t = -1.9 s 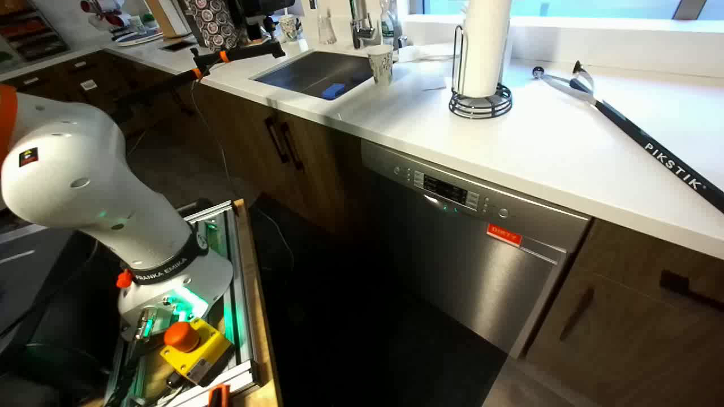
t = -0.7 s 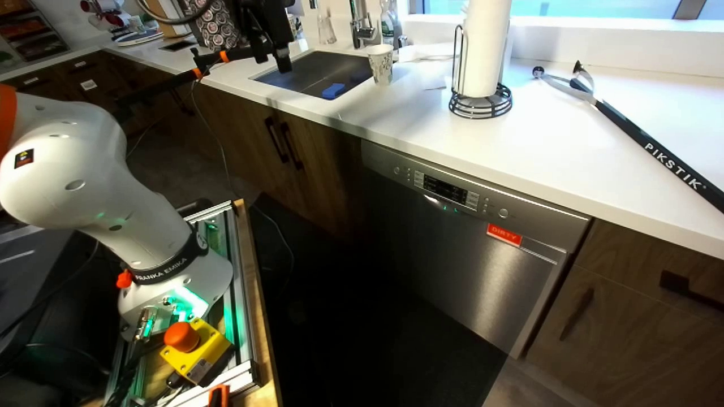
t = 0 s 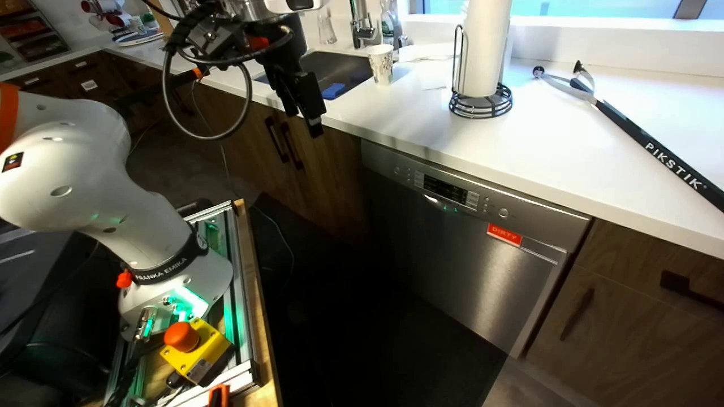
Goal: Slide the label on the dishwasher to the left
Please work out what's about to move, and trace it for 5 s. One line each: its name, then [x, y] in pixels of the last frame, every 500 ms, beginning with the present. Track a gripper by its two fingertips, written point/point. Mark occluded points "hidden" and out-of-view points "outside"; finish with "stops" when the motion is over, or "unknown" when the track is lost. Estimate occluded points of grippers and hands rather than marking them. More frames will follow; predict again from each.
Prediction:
gripper: [317, 135]/[294, 118] [367, 158]/[333, 141] [429, 199]/[383, 187] [451, 208]/[404, 194] [452, 207]/[405, 193] [460, 226]/[413, 209] [480, 253]/[432, 237] [516, 264]/[470, 247] [521, 263]/[475, 247] [515, 256]/[473, 240] [531, 258]/[492, 239]

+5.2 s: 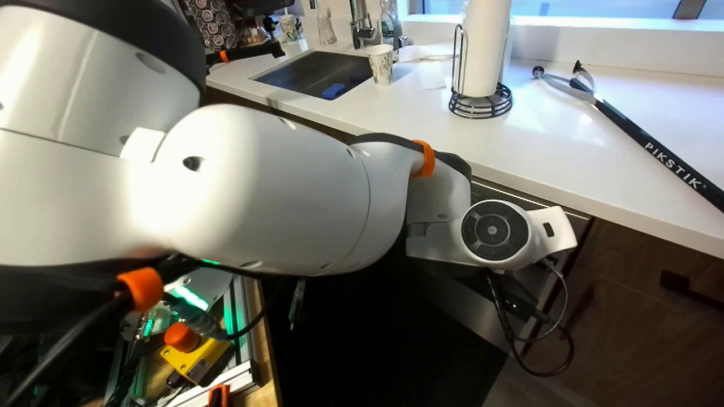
gripper: [534, 258]/[500, 242] [528, 254]/[518, 248] [528, 252]/[528, 252] [529, 249]/[529, 249] [516, 245]/[515, 245] [503, 239]/[503, 239] [487, 233]/[487, 232] [487, 233]/[487, 233] [493, 245]/[492, 245] [493, 245]/[480, 237] [496, 213]/[466, 194]

